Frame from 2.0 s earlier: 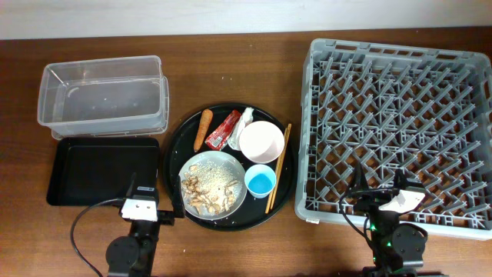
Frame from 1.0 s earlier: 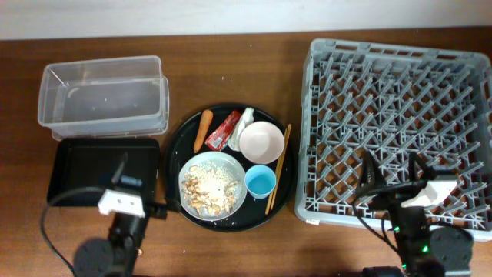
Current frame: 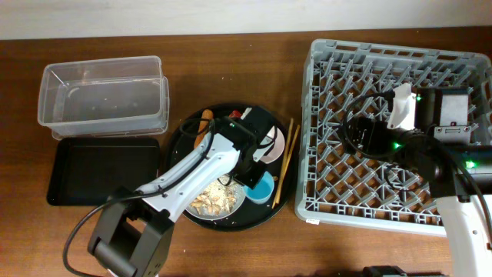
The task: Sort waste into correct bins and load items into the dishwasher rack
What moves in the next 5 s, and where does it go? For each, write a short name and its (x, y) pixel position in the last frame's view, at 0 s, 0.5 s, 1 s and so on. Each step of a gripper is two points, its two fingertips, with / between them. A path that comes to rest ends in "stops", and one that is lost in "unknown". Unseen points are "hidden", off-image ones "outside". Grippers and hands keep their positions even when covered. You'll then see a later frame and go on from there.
blue cup: (259, 188) (260, 109) (257, 103) (289, 104) (337, 104) (384, 142) (413, 181) stops
pink bowl: (261, 142) (261, 142) (261, 142) (261, 142) (261, 142) (261, 142) (262, 139) (264, 130) (266, 120) (317, 117) (380, 115)
left gripper: (262, 176)/(254, 187) (240, 104)/(238, 112) (236, 101)/(234, 112) (237, 100)/(236, 110) (236, 98)/(235, 107) (237, 100)/(236, 106) (215, 102)/(218, 112) (156, 100)/(169, 124) (98, 98)/(120, 137) (86, 98)/(110, 139) (86, 98)/(110, 139)
right gripper: (344, 125)/(344, 148) (311, 111)/(321, 132) (284, 95)/(272, 123) (318, 97)/(309, 115) (351, 108)/(342, 118) (393, 122)/(385, 134) (400, 128)/(394, 144) (345, 118)/(342, 134) (291, 107)/(290, 124) (321, 104)/(319, 118) (373, 102)/(370, 113)

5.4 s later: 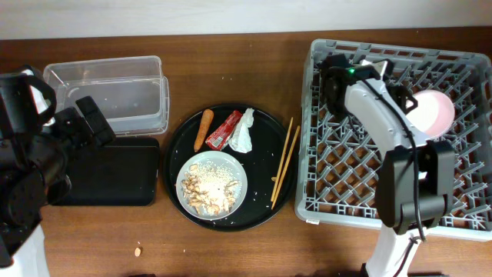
pink bowl: (430, 114) (424, 113) (421, 112) (421, 112) (421, 112) (418, 113) hidden (419, 83) (404, 92) hidden (384, 110)
right gripper: (414, 100)/(410, 109) (427, 111)/(423, 120) (436, 106)/(438, 121) (456, 103)/(463, 122) (448, 104)/(450, 115) (433, 110)/(432, 119) (425, 90)/(422, 99) (431, 76)/(426, 85) (423, 79)/(415, 90) (341, 90)/(338, 104) (272, 156)/(289, 158)

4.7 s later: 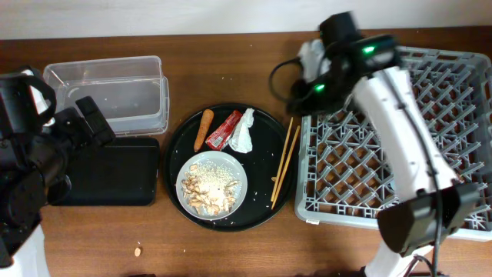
wooden chopstick: (281, 159) (281, 159) (277, 144) (292, 125) (320, 127) (317, 138) stops
wooden chopstick: (285, 167) (285, 167) (285, 167) (285, 167) (285, 167) (284, 166) (288, 160) (309, 143) (313, 139) stops
right gripper: (292, 96)/(294, 112) (275, 158)/(287, 160) (274, 142)/(280, 144) (289, 123)/(296, 124) (303, 134)/(312, 135) (277, 161)/(289, 162) (285, 157)/(292, 158) (305, 121)/(314, 121) (316, 102)/(335, 120) (352, 133)/(410, 114) (343, 175)/(383, 172)

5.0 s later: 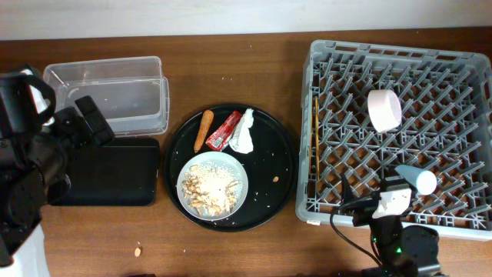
crumpled white napkin: (241, 132) (241, 132) (241, 133) (225, 148) (121, 176) (116, 175) (117, 176) (120, 178) (121, 179) (123, 170) (138, 97)
red wrapper: (223, 130) (223, 130) (223, 130) (223, 130) (223, 131) (221, 133) (190, 134) (109, 195) (110, 196) (120, 185) (108, 104)
left gripper: (86, 98)/(110, 139) (86, 98)/(110, 139) (204, 83)/(210, 110) (221, 137)/(228, 140) (126, 153)/(133, 155) (224, 125)/(232, 129) (190, 122)/(197, 124) (104, 181)/(111, 182) (109, 182)/(117, 183) (113, 171)/(123, 173) (115, 78)/(132, 95)

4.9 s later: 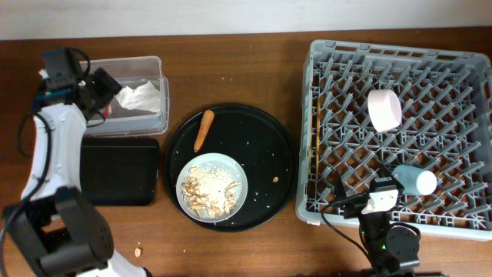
orange carrot: (203, 129) (203, 129) (155, 163) (110, 195) stops
grey plate: (212, 188) (212, 188) (212, 188) (212, 188) (212, 186) (210, 181) (169, 150) (124, 152) (145, 139) (275, 110) (326, 120)
rice and peanut shell scraps: (210, 191) (210, 191) (210, 191) (210, 191) (209, 189) (208, 184) (166, 157) (121, 170) (108, 173) stops
left gripper: (101, 71)/(119, 91) (200, 122)/(212, 125) (145, 148)/(147, 158) (102, 166)/(96, 183) (197, 130)/(199, 149) (244, 188)/(239, 193) (203, 156)/(197, 161) (139, 137)/(133, 143) (144, 135)/(141, 143) (276, 112)/(275, 116) (274, 119)/(282, 123)

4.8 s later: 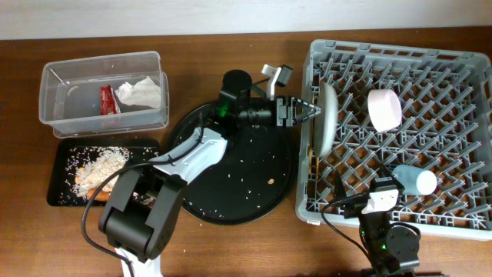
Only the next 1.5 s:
left gripper: (320, 109)/(318, 113) (206, 135)/(228, 137) (108, 159)/(152, 161) (110, 170)/(161, 173)

